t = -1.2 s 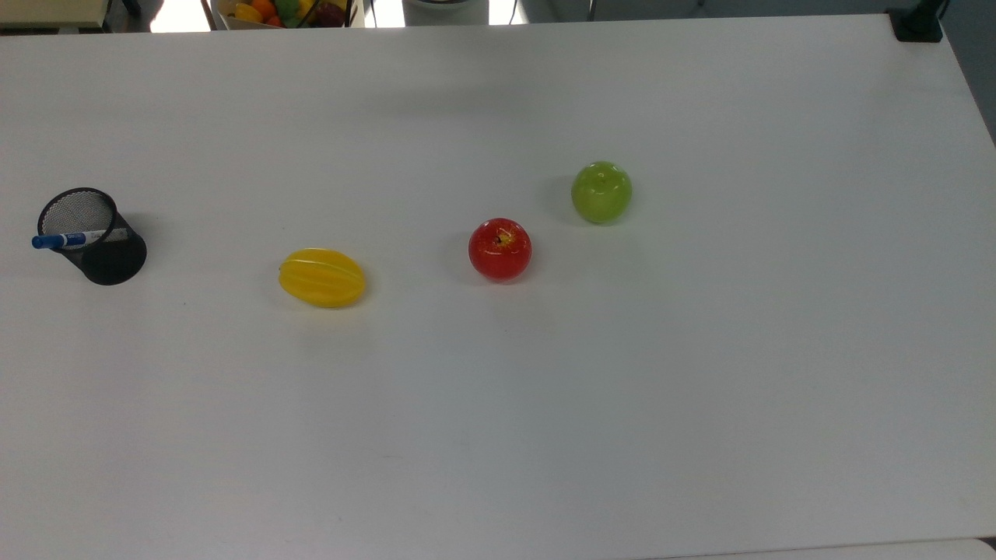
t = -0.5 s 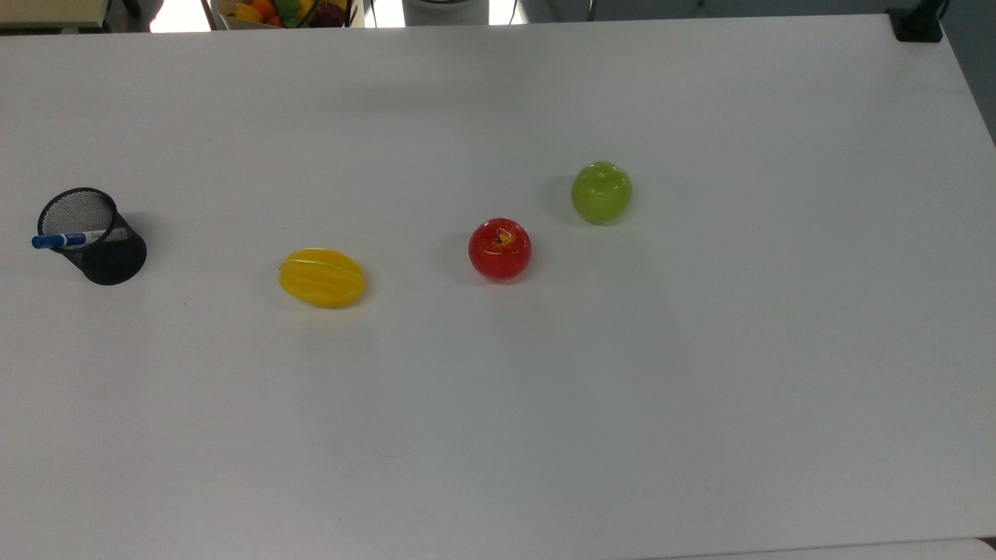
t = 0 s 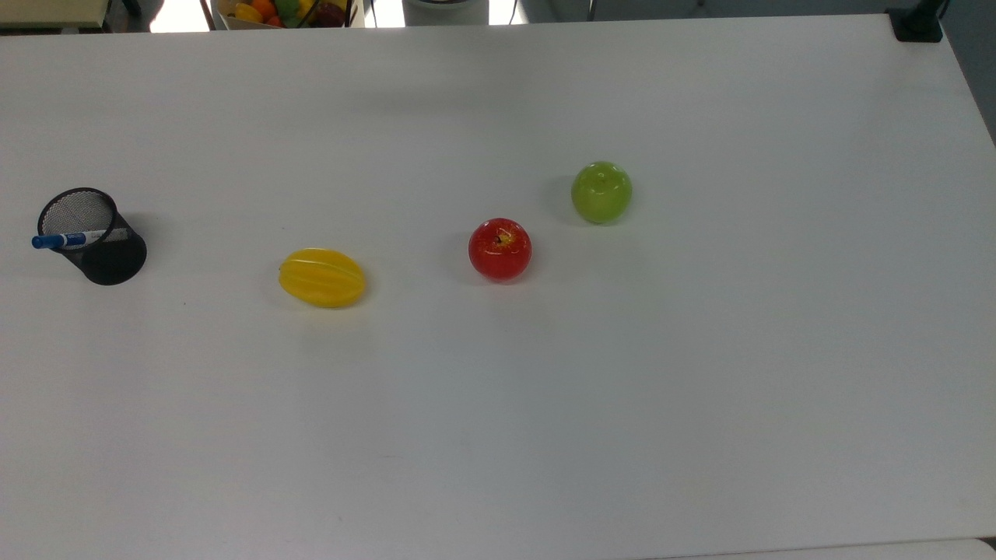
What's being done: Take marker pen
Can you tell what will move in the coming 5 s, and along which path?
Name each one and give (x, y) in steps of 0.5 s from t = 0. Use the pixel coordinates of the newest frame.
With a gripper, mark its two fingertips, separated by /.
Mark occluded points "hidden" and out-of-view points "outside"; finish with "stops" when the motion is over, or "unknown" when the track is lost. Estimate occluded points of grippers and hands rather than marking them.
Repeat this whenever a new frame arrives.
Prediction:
blue and white marker pen: (79, 238) (79, 238) (79, 238) (79, 238) (79, 238) (79, 238) (79, 238) (79, 238) (79, 238) (54, 225) (60, 212)
gripper: outside (211, 34)/(298, 36) (146, 129)/(228, 143) (64, 160)/(137, 185) (7, 183)/(61, 214) (13, 206)/(54, 233) (23, 232)/(52, 250) (30, 248)/(48, 258) (33, 251)/(44, 257) outside/(5, 242) outside

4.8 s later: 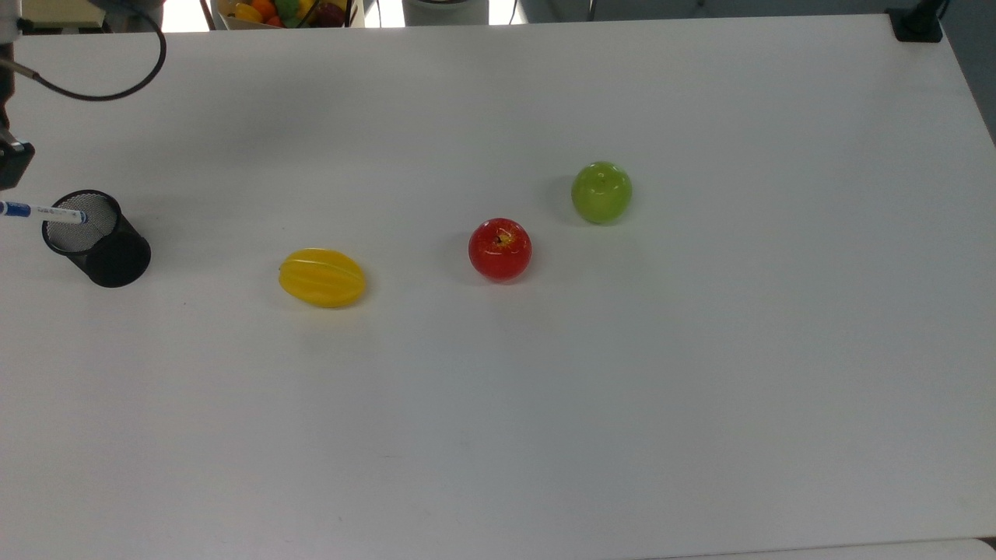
blue and white marker pen: (33, 212) (92, 213) (217, 193) (367, 188) (432, 222) (425, 252) (428, 287) stops
gripper: outside outside/(14, 207) (163, 210)/(179, 213) (335, 215)/(352, 215) (423, 264)/(438, 264) (417, 294)/(433, 294) (408, 321)/(431, 321) (392, 314)/(437, 315) (331, 180)/(413, 183) (305, 74)/(386, 75) (315, 42)/(396, 44)

